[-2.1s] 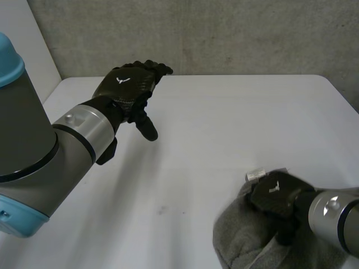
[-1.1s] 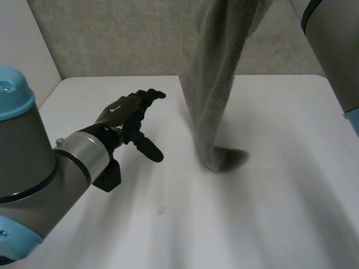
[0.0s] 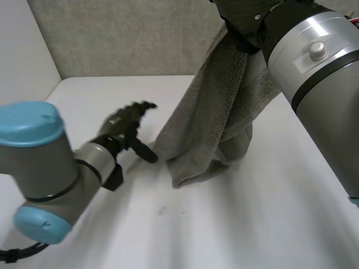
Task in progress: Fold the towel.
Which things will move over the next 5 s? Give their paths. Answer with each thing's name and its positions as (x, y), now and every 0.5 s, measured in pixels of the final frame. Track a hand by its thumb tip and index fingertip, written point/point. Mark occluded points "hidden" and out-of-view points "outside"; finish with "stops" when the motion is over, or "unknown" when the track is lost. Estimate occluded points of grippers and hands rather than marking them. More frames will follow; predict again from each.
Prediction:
gray towel: (216, 111) (210, 130) (196, 175) (191, 20) (194, 122) (191, 134) (192, 138) (190, 140) (186, 142) (185, 142) (181, 141)
left robot hand: (154, 160)/(154, 106) (123, 116)/(134, 103) (107, 163)/(118, 148) outside (114, 140)/(121, 127) (92, 138)/(99, 125) (80, 139)/(86, 126) (71, 137)/(77, 124) (72, 139)/(78, 126) (72, 140)/(79, 127) (74, 142)/(80, 129)
right robot hand: (242, 49)/(225, 25) (251, 80)/(230, 56) (259, 187)/(245, 171) outside (246, 151)/(232, 133) (267, 164)/(257, 148) (283, 176)/(268, 148) (292, 183)/(273, 149) (279, 191)/(261, 161) (271, 192)/(258, 168) (273, 174)/(263, 158)

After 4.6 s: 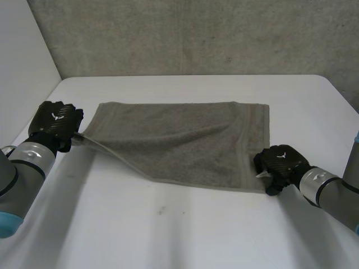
gray towel: (185, 142) (181, 142) (186, 165) (186, 163) (184, 149) (187, 152) (185, 137) (182, 40) (188, 140) (185, 149) (188, 150)
left robot hand: (72, 140)/(79, 127) (75, 146)/(81, 133) (81, 182)/(92, 167) (94, 156)/(105, 142) (104, 126)/(113, 114) (96, 140)/(106, 127) (87, 130)/(96, 117) (70, 37)/(75, 20) (79, 159)/(87, 145) (88, 145)/(97, 131) (95, 133)/(107, 111)
right robot hand: (270, 192)/(259, 170) (276, 172)/(265, 156) (308, 184)/(294, 167) (305, 161)/(292, 144) (290, 141)/(280, 125) (296, 157)/(281, 140) (297, 123)/(284, 106) (297, 52)/(289, 27) (301, 174)/(288, 158) (298, 159)/(285, 143) (297, 143)/(284, 122)

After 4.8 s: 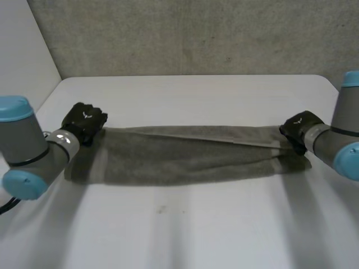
gray towel: (183, 155) (195, 144) (192, 144) (190, 145) (190, 145) (194, 144) (223, 116) (223, 117) (222, 117) (209, 132) (179, 169)
left robot hand: (94, 137)/(104, 123) (97, 127)/(113, 94) (94, 126)/(112, 86) (92, 131)/(111, 89) (92, 139)/(112, 97) (98, 136)/(114, 93) (135, 137)/(155, 97) (130, 120)/(146, 89) (125, 102)/(137, 81) (119, 108)/(128, 93) (111, 151)/(121, 136)
right robot hand: (297, 150)/(283, 133) (297, 131)/(286, 104) (303, 133)/(293, 110) (302, 147)/(292, 123) (295, 166)/(285, 134) (292, 129)/(282, 106) (310, 58)/(295, 35) (311, 58)/(296, 35) (311, 58)/(297, 36) (301, 84)/(285, 63) (272, 149)/(254, 132)

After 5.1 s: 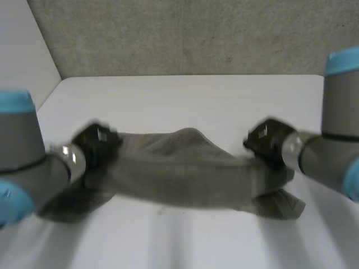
gray towel: (173, 177) (163, 12) (174, 131) (175, 133) (176, 134) (176, 135) (176, 136) (177, 136) (180, 135) (184, 138) (187, 145)
left robot hand: (109, 160)/(119, 145) outside (117, 153)/(127, 137) (106, 158)/(118, 134) (92, 164)/(104, 138) (84, 172)/(98, 148) (86, 172)/(99, 151) (87, 166)/(98, 149) (83, 161)/(92, 146) (82, 153)/(92, 137) (86, 144)/(98, 125)
right robot hand: (266, 161)/(248, 146) (294, 8)/(282, 0) (264, 161)/(250, 141) (288, 151)/(280, 135) (294, 150)/(288, 137) (292, 155)/(286, 141) (291, 158)/(283, 144) (290, 160)/(283, 146) (295, 160)/(287, 146) (296, 155)/(286, 139) (292, 148)/(280, 128)

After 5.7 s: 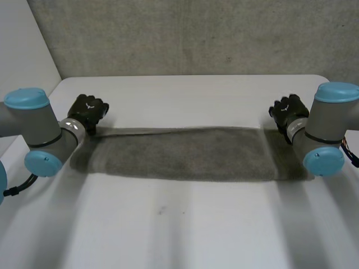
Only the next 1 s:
left robot hand: (93, 132)/(106, 109) (88, 134)/(105, 92) (91, 151)/(108, 107)
right robot hand: (286, 138)/(272, 112) (303, 154)/(287, 115) (308, 176)/(294, 147)

